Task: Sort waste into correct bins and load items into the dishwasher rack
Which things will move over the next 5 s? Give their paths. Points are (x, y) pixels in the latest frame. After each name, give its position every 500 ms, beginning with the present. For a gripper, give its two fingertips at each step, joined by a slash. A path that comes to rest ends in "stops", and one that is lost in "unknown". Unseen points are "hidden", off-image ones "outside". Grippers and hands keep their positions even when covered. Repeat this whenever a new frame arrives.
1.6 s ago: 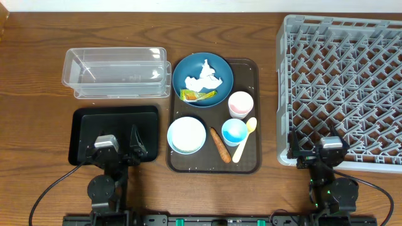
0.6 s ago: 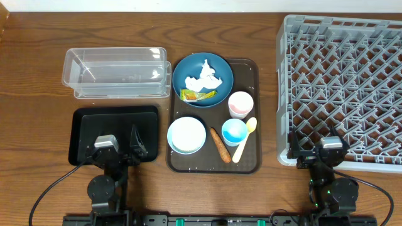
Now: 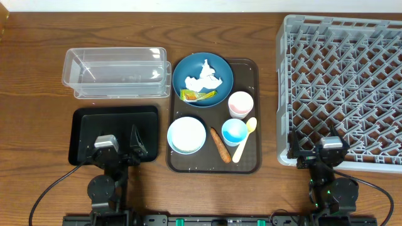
robot's left gripper: (103, 131)/(134, 127) (103, 132)/(134, 128) (102, 116)/(134, 111) (108, 130)/(139, 124) (124, 106)/(153, 103) (177, 54)/(204, 59) (199, 66)/(220, 72) (206, 68)/(209, 68) (198, 54)/(199, 54) (187, 46)/(205, 50) (199, 64)/(212, 67)
robot's right gripper: (294, 129)/(329, 126) (297, 126)/(333, 124) (307, 102)/(346, 101) (295, 93)/(329, 90) (291, 92)/(324, 89) stops

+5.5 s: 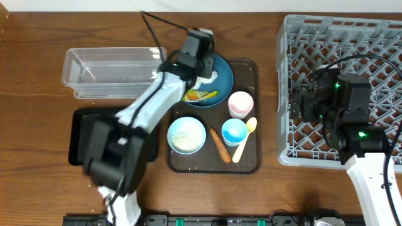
crumpled white napkin: (207, 72) hidden (131, 73) hidden (121, 67) (121, 67) (121, 67) hidden hidden (121, 67) (121, 67)
crumpled white napkin: (195, 83) (194, 87) (194, 87) (194, 87) (195, 89) (197, 91) (188, 70) hidden (143, 75) stops
yellow-green snack wrapper: (200, 95) (205, 94) (205, 94) (205, 94) (206, 94) (209, 93) (205, 92) stops
robot's left gripper: (201, 56)/(202, 56) (139, 44)/(139, 44) (123, 47)/(145, 45) (177, 60)/(197, 63) (192, 85)/(209, 89) (199, 88)/(200, 88) (186, 62)/(187, 62) (132, 53)/(134, 53) (138, 55)/(156, 54) (182, 76)/(198, 79) (183, 85)/(199, 88)

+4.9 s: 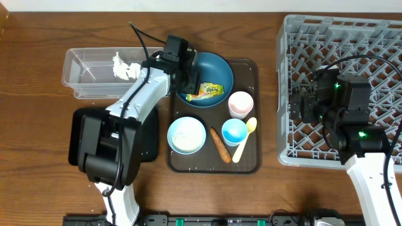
yellow-green snack wrapper: (205, 92) (204, 92) (209, 92) (184, 72) (160, 52) (145, 51) (150, 72) stops
pink cup: (241, 105) (241, 105) (241, 105) (241, 105) (241, 105) (241, 105) (241, 105) (241, 105) (242, 108) (234, 93) (209, 53)
robot's left gripper: (183, 83)/(199, 86) (185, 87)/(200, 90) (193, 90)/(203, 93) (197, 92)/(197, 93) (160, 53)/(161, 53) (125, 61)/(132, 61) (139, 59)/(156, 58) (211, 80)/(226, 86) (231, 104)/(235, 106) (221, 84)/(222, 85) (194, 52)/(195, 52)
robot's right gripper: (290, 95)/(323, 91) (290, 95)/(323, 92) (290, 96)/(323, 92) (290, 96)/(323, 92) (290, 96)/(323, 92) (290, 96)/(323, 92) (290, 96)/(323, 92) (291, 96)/(324, 94) (291, 97)/(324, 95) (297, 96)/(332, 96) (283, 80)/(311, 79)

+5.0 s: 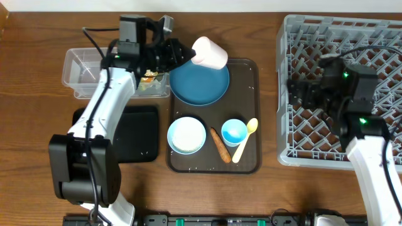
pink cup: (209, 53) (220, 53) (230, 56) (240, 62) (239, 62) (240, 62) (242, 63) (281, 57) hidden hidden hidden
robot's left gripper: (194, 52)/(195, 52) (204, 51)/(204, 51) (221, 57)/(221, 57) (224, 59)/(225, 59) (224, 59)/(225, 59) (217, 67)/(222, 63) (186, 77)/(196, 76) (173, 77)/(183, 76) stops
robot's right gripper: (283, 80)/(311, 79) (257, 90)/(260, 70) (246, 88)/(249, 65) (244, 80)/(248, 57) (242, 75)/(246, 59) (241, 76)/(245, 65) (244, 71)/(251, 65) (274, 69)/(289, 66) (356, 78)/(375, 85) outside outside

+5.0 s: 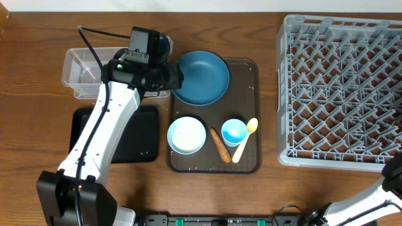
light blue cup: (234, 132) (234, 132) (234, 132) (234, 132) (232, 125) (229, 117) (225, 100) (216, 43) (229, 49) stops
robot's left gripper: (172, 77)/(182, 76) (172, 77)/(183, 76) (167, 78)/(187, 76) (187, 87)/(207, 88) (214, 119)/(232, 124) (224, 129)/(225, 129) (211, 87)/(212, 87) (205, 45)/(205, 45) (217, 50)/(217, 50) stops
robot's right gripper: outside outside outside (339, 59)/(367, 71) (297, 74)/(324, 80) (297, 75)/(324, 81) (298, 72)/(325, 78) (272, 64)/(281, 52) (244, 68)/(242, 41) (235, 67)/(231, 44) (235, 63)/(231, 42)

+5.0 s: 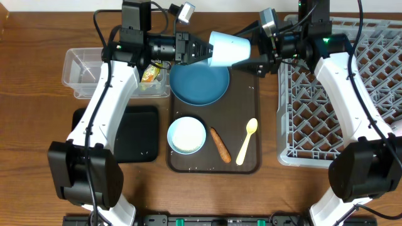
light blue cup: (229, 50) (227, 48) (271, 60) (348, 77) (379, 93) (379, 110) (372, 112) stops
dark blue plate: (200, 78) (200, 78) (200, 78) (200, 78) (200, 78) (200, 78) (200, 78) (200, 78) (200, 78) (200, 78) (209, 78)
robot's left gripper: (217, 51)/(217, 51) (214, 53)/(218, 51) (169, 80)/(186, 76) (144, 74)/(163, 72) (143, 74)/(163, 72) (143, 74)/(163, 72) (142, 75)/(163, 72) (142, 76)/(164, 73) (136, 83)/(158, 80) (133, 85)/(155, 83) (132, 85)/(155, 83)
robot's right gripper: (235, 63)/(231, 42) (233, 59)/(232, 44) (259, 68)/(272, 63) (353, 72)/(373, 77) (383, 94)/outside (374, 105)/(392, 115) (364, 102)/(394, 119) (337, 55)/(368, 65) (250, 56)/(271, 53) (222, 79)/(235, 77) (238, 77)/(238, 77)

